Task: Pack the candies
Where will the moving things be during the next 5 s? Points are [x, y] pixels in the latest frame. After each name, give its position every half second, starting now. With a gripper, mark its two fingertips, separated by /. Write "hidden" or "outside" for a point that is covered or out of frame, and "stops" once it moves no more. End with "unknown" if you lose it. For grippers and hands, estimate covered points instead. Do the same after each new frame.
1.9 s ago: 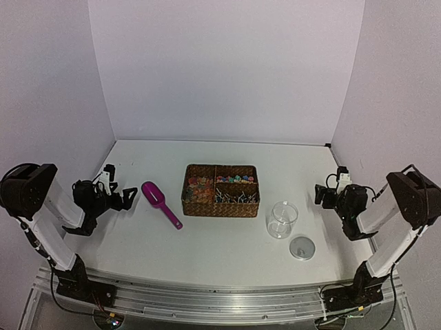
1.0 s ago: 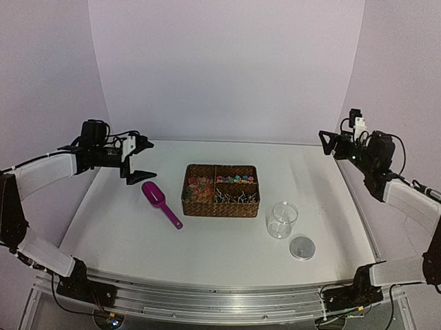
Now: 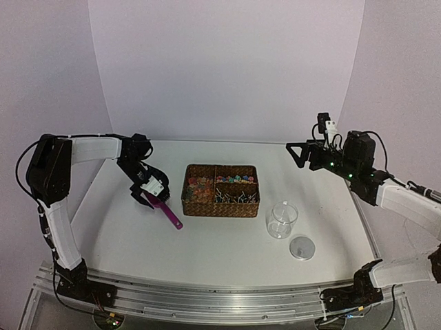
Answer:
magenta plastic scoop: [160, 203] [160, 203] [162, 202] [173, 183] [186, 187] [188, 190] [193, 190] [197, 189] [193, 186] stops
robot's left gripper: [169, 192]/[154, 208] [157, 198]/[149, 206] [155, 206]/[155, 207] [163, 187]/[162, 188] [176, 194]/[175, 195] [175, 198]/[175, 198] [177, 183]/[170, 204] [160, 151]/[164, 159] [165, 179]/[169, 176] [172, 177]/[172, 177] [172, 182]/[172, 181]
robot's right gripper: [288, 145]/[307, 143] [288, 145]/[308, 144] [285, 144]/[305, 142] [209, 151]/[233, 137] [193, 193]/[209, 172] [194, 195]/[201, 185] [200, 189]/[203, 184] [213, 198]/[216, 192] [210, 194]/[212, 189] [208, 192]/[210, 186] [208, 193]/[214, 181]

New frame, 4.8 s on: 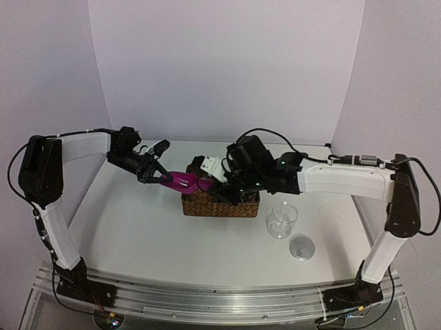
magenta plastic scoop: [192, 184] [196, 186] [208, 170] [216, 156] [208, 168] [203, 178] [202, 180] [202, 179] [204, 175] [206, 184] [207, 190]
robot's left gripper: [172, 180]/[172, 180] [174, 183]/[174, 182] [171, 173]/[174, 168] [170, 174]/[183, 171] [175, 187]/[187, 185] [181, 186]/[187, 185] [186, 188]/[186, 187] stops
robot's right gripper: [209, 192]/[214, 181] [208, 197]/[211, 191] [229, 185]/[231, 179] [233, 155]/[233, 149] [225, 156]/[222, 152] [217, 169]/[214, 165] [216, 173]/[212, 169] [215, 170]/[211, 166] [217, 160]/[214, 156] [217, 172]/[214, 169] [217, 192]/[214, 188]

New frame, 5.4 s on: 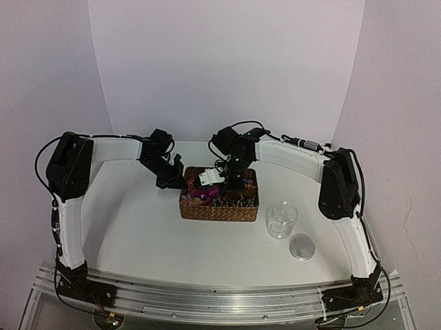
magenta plastic scoop: [209, 192] [211, 192] [213, 192] [211, 190] [211, 189] [216, 184] [225, 181] [241, 168] [273, 170] [301, 192] [309, 204]
robot's right gripper: [222, 193]/[221, 188] [224, 194]/[224, 189] [227, 193]/[226, 188] [226, 190]/[224, 184] [227, 187]/[226, 182] [236, 180]/[235, 175] [246, 185]/[246, 180] [250, 171]/[250, 166] [300, 170]/[301, 164] [325, 205]/[326, 198] [332, 211]/[332, 205]

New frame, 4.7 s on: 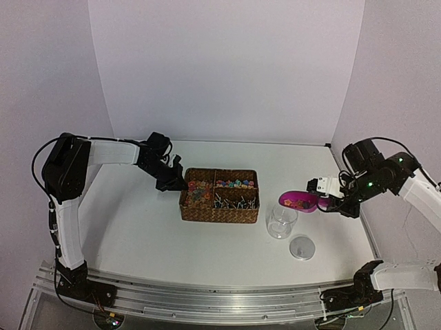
magenta plastic scoop: [308, 202] [309, 204] [312, 204] [312, 204] [310, 205] [308, 189] [271, 165] [223, 162] [207, 176] [203, 185] [203, 187]
robot's right gripper: [329, 209]/[330, 203] [330, 208]/[331, 202] [333, 208]/[333, 202] [332, 203]/[330, 197] [330, 200]/[328, 194] [331, 195]/[329, 189] [302, 146]/[301, 140] [234, 155]/[232, 149] [227, 165]/[224, 161] [219, 178]/[216, 174] [218, 183]/[214, 178]

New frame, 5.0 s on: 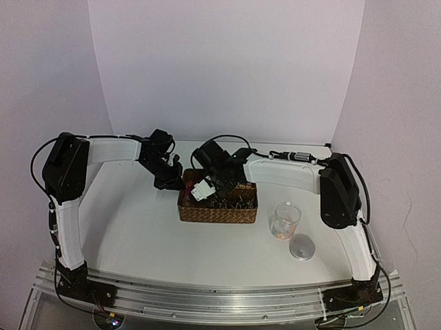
magenta plastic scoop: [203, 187] [203, 191] [205, 194] [207, 193] [209, 192] [209, 190] [220, 185] [223, 186] [251, 172] [288, 167] [312, 189]
robot's right gripper: [218, 182]/[215, 177] [215, 191]/[212, 187] [220, 194]/[218, 189] [222, 193]/[221, 188] [224, 192]/[223, 187] [225, 186]/[223, 181] [238, 182]/[237, 177] [240, 188]/[240, 184] [253, 168]/[253, 163] [311, 172]/[312, 166] [333, 198]/[334, 192]

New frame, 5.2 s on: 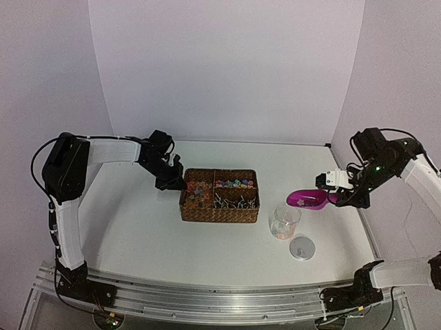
magenta plastic scoop: [316, 199] [314, 208] [311, 204] [305, 194] [294, 169] [253, 165] [244, 174] [239, 178] [237, 179] [238, 179] [246, 169]
robot's right gripper: [338, 204]/[338, 198] [337, 208]/[336, 202] [332, 201]/[330, 195] [328, 195]/[326, 189] [316, 156]/[316, 149] [268, 161]/[266, 155] [265, 168]/[262, 164] [252, 178]/[250, 173] [250, 183]/[250, 179] [254, 181]/[254, 177] [262, 173]/[263, 168]

